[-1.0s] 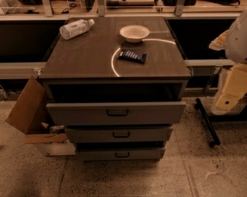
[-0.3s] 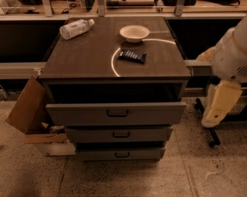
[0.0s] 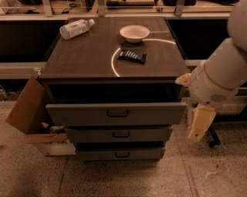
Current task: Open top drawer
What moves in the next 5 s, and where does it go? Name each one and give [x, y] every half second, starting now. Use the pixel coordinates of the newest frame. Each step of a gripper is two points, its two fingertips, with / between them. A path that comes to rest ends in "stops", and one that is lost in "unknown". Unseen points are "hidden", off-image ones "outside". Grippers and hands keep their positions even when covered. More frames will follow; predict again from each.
gray drawer with black handle: [116, 103] [116, 104] [116, 104] [116, 104] [116, 104] [116, 104] [116, 104] [116, 106] [117, 110] [117, 115] [117, 117]
robot gripper with yellow fingers: [176, 82]/[191, 140] [164, 100]/[177, 155] [161, 102]/[174, 155] [154, 100]/[164, 151] [147, 94]/[155, 142] [141, 93]/[149, 138] [138, 98]/[147, 139] [137, 103]/[146, 139] [141, 110]/[146, 135] [141, 119]/[144, 131] [142, 121]/[145, 132]

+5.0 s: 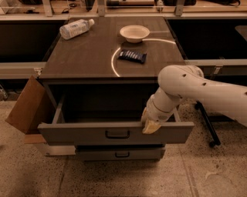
gray drawer with black handle: [117, 117] [117, 115] [117, 115] [117, 115] [117, 115] [117, 122] [117, 131] stops
robot gripper with yellow fingers: [142, 121]/[145, 132] [141, 110]/[149, 140] [141, 106]/[152, 148] [143, 110]/[154, 153] [147, 117]/[156, 159] [148, 127]/[154, 151] [150, 140]/[154, 154] [150, 140]/[154, 154] [150, 140]/[154, 154] [151, 132]/[158, 156] [157, 115]/[171, 164]

